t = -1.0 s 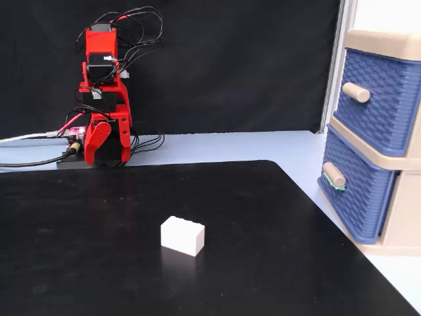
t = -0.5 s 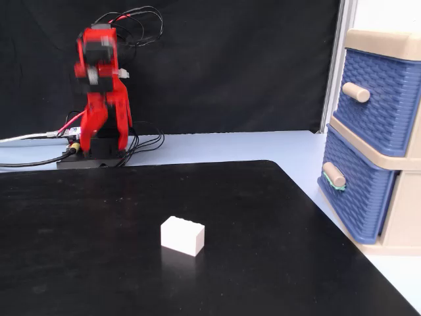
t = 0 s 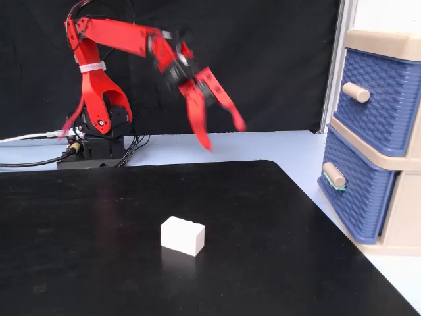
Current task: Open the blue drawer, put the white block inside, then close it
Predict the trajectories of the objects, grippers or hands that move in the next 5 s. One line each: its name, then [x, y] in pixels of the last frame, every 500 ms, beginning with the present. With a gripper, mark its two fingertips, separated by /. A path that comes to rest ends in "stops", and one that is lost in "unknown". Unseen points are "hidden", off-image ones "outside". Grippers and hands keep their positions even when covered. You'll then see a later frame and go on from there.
white block: [182, 236] [182, 236] [182, 236] [182, 236] [182, 236] [182, 236] [182, 236] [201, 207] [249, 136] [292, 82] [317, 99]
blue drawer with green-trimmed handle: [376, 184] [376, 184] [376, 184] [378, 184] [343, 182] stops
red robot gripper: [210, 149]/[243, 130] [300, 193]/[311, 155] [324, 199]/[334, 160] [337, 192]/[344, 169] [260, 193]/[266, 184] [214, 166]/[237, 154] [158, 174]/[196, 167] [193, 200]/[220, 190] [242, 142]/[267, 124] [286, 99]/[310, 75] [312, 115]/[333, 95]

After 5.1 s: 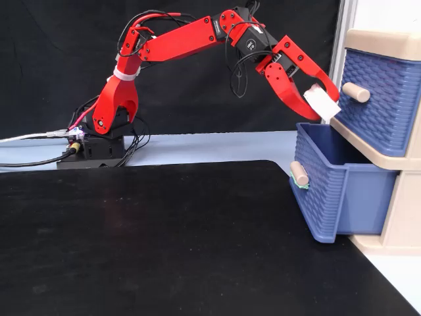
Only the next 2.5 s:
blue drawer with green-trimmed handle: [343, 182] [343, 182] [343, 182] [371, 184] [383, 185] [383, 185]
red robot gripper: [318, 118]/[337, 99] [262, 107]/[301, 80] [251, 182]/[289, 175] [269, 172]/[307, 158] [124, 122]/[175, 119] [76, 153]/[116, 154]

